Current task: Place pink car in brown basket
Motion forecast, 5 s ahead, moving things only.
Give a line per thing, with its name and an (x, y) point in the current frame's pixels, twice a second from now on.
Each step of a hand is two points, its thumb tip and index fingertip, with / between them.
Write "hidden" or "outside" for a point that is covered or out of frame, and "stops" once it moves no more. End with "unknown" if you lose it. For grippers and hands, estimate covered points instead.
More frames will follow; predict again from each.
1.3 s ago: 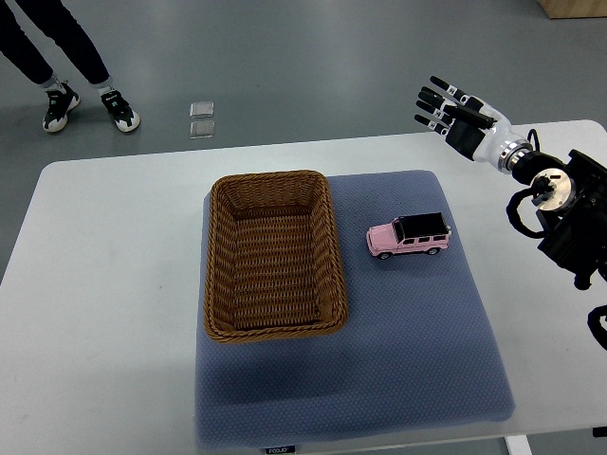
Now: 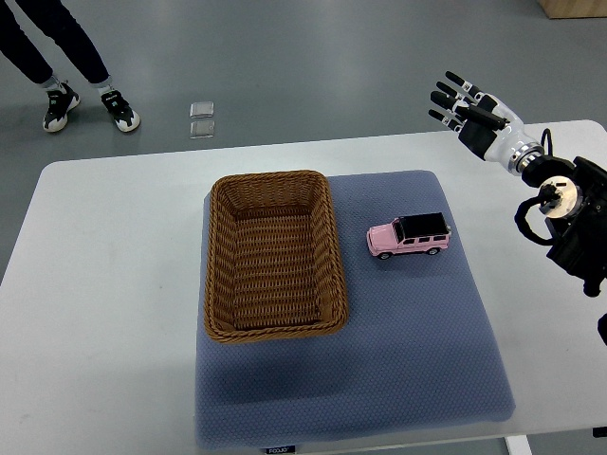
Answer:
pink toy car: (409, 236) (409, 236) (409, 236) (409, 236) (409, 233) (408, 225) (407, 218) (334, 190) (274, 178) (273, 220) (270, 237)
white and black robot hand: (459, 111)/(448, 74) (448, 139)/(432, 94) (422, 198)/(395, 142) (420, 243)/(385, 188) (417, 246)/(386, 197) (414, 237)/(389, 198) (411, 227)/(391, 199) (342, 199)/(316, 170) (284, 188)/(255, 159) (284, 224)/(252, 184) (300, 198)/(282, 143)

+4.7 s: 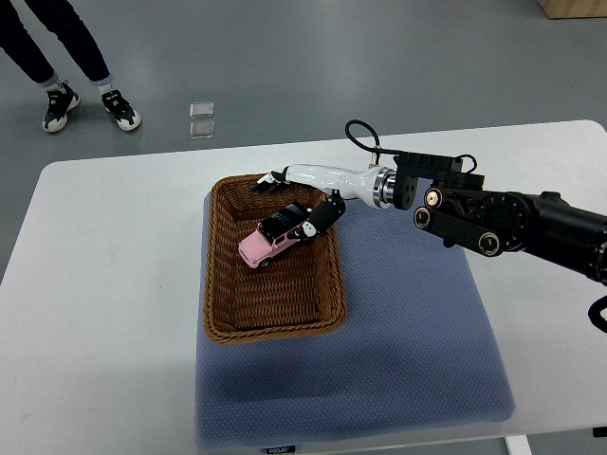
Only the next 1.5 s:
white and black robot hand: (288, 236)/(253, 189) (308, 174)/(300, 115) (373, 158)/(355, 119) (424, 146)/(398, 123)

